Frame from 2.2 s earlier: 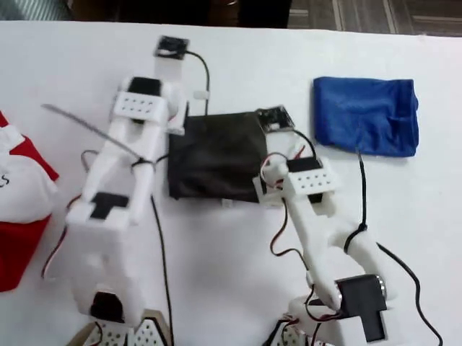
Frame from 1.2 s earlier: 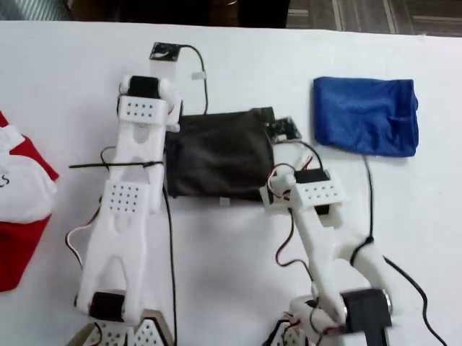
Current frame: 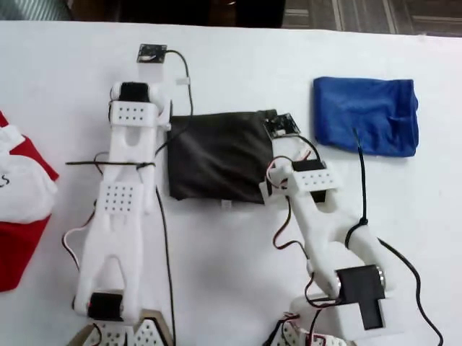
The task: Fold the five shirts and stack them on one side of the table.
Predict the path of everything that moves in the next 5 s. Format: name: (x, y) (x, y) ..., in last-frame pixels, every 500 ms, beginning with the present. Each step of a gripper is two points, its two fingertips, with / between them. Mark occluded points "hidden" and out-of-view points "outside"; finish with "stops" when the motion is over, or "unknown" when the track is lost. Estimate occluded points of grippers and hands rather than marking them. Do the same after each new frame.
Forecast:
dark green folded shirt: (227, 157) (227, 157) (227, 157) (227, 158) (225, 160) (240, 155) (280, 140) (317, 126) (354, 112) (370, 109) (372, 112)
left gripper: (162, 138)/(158, 138) (151, 121)/(147, 121) (116, 128)/(112, 128) (99, 148)/(95, 148) (102, 160)/(98, 160) (103, 171)/(99, 171) (101, 179)/(96, 179) (100, 183)/(95, 183) stops
right gripper: (271, 190)/(276, 188) (279, 165)/(284, 164) (276, 142)/(287, 141) (265, 137)/(278, 135) (253, 138)/(262, 136) (262, 130)/(268, 129) (304, 108)/(309, 108) (346, 98)/(350, 99) (387, 97)/(392, 98) (408, 99)/(412, 101) (413, 104)/(418, 106)

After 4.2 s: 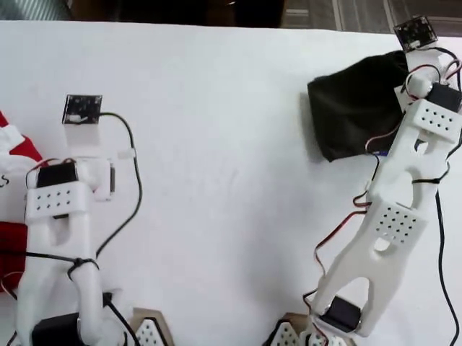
dark green folded shirt: (368, 107) (371, 110) (373, 113) (375, 116) stops
left gripper: (100, 184)/(96, 184) (100, 184)/(96, 184) (100, 184)/(96, 184) (96, 185)/(92, 186) (85, 188)/(81, 188) (74, 190)/(70, 191) (52, 182)/(47, 183) outside outside outside outside
right gripper: (404, 96)/(409, 98) (410, 101)/(414, 103) (415, 106)/(420, 109) (414, 110)/(419, 112) (401, 110)/(408, 112) (389, 110)/(396, 112) (399, 96)/(407, 99) (405, 87)/(412, 90) (361, 172)/(369, 172) (342, 213)/(350, 211) (335, 228)/(343, 225)

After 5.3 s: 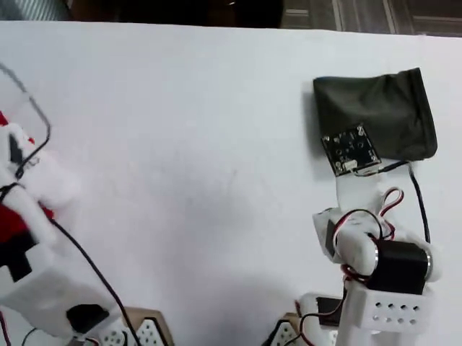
white shirt with black lettering: (32, 169) (66, 151) (148, 130) (201, 129) (192, 150) (148, 160) (138, 160) stops
left gripper: (13, 165)/(9, 168) (86, 146)/(81, 146) (152, 119)/(148, 118) (182, 115)/(178, 113) (134, 128)/(129, 127) (62, 137)/(53, 138) (58, 146)/(38, 147) outside outside outside outside
right gripper: (333, 230)/(341, 227) (333, 230)/(341, 227) (333, 230)/(341, 227) (345, 231)/(353, 229) (340, 228)/(348, 226) (289, 213)/(297, 210) (205, 212)/(213, 204) (157, 233)/(166, 221) (158, 228)/(166, 217) (165, 220)/(171, 212) (162, 221)/(169, 213)

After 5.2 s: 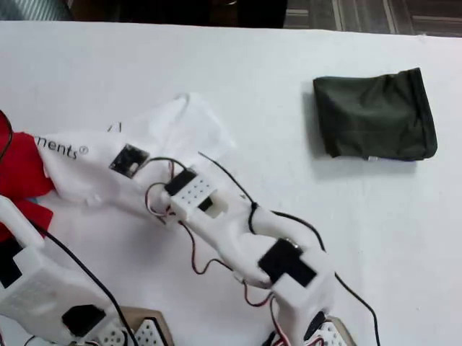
white shirt with black lettering: (138, 161) (143, 157) (188, 170) (225, 180) (233, 174) (234, 166) (210, 159) (191, 158) (191, 161) stops
left gripper: outside outside (48, 153)/(23, 153) (167, 147)/(146, 137) (190, 178)/(177, 166) (183, 185)/(178, 175) (129, 159)/(125, 155) (99, 152)/(86, 145) (107, 150)/(85, 142) (144, 171)/(123, 157) (138, 172)/(126, 163)
right gripper: (161, 218)/(165, 213) (186, 190)/(190, 185) (266, 163)/(271, 159) (302, 156)/(306, 154) (313, 160)/(317, 157) (319, 165)/(323, 162) (308, 174)/(312, 172) (293, 182)/(297, 179) stops

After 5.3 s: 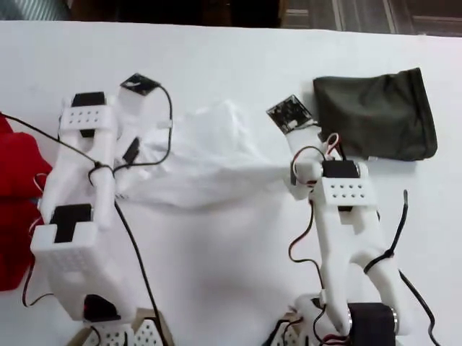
white shirt with black lettering: (194, 161) (188, 150) (196, 159) (201, 185) (203, 191) (204, 192) (204, 192) (203, 191) (200, 183) (194, 163) (190, 154)
left gripper: (125, 169)/(121, 165) (100, 137)/(96, 135) (107, 169)/(103, 166) (110, 230)/(106, 226) (110, 198)/(91, 195) (121, 190)/(100, 182) (132, 195)/(112, 181) (128, 196)/(115, 184) (119, 179)/(114, 174) (112, 148)/(108, 145) (114, 145)/(99, 139)
right gripper: (295, 184)/(300, 181) (308, 154)/(312, 151) (318, 157)/(323, 155) (307, 215)/(312, 212) (297, 209)/(308, 203) (265, 179)/(280, 172) (240, 158)/(255, 151) (238, 157)/(248, 152) (239, 148)/(244, 145) (243, 124)/(248, 121) (247, 116)/(257, 111)

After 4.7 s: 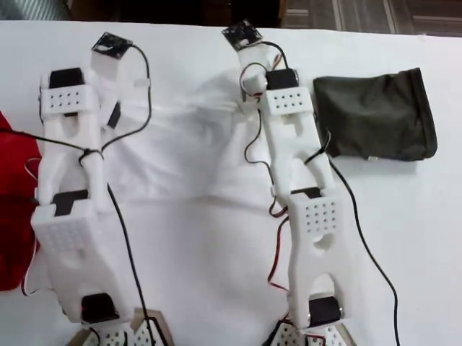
left gripper: (109, 136)/(105, 133) (117, 150)/(97, 143) (112, 174)/(87, 163) (103, 191)/(85, 188) (101, 200)/(88, 200) (96, 196)/(88, 195) (87, 193)/(83, 191) (82, 210)/(78, 207) stops
right gripper: (248, 113)/(253, 110) (247, 117)/(260, 111) (253, 113)/(265, 107) (256, 116)/(269, 110) (258, 118)/(270, 112) (254, 119)/(266, 113) (249, 132)/(261, 126) (254, 178)/(266, 172) (265, 181)/(275, 176) (263, 178)/(273, 173) (257, 182)/(268, 176)

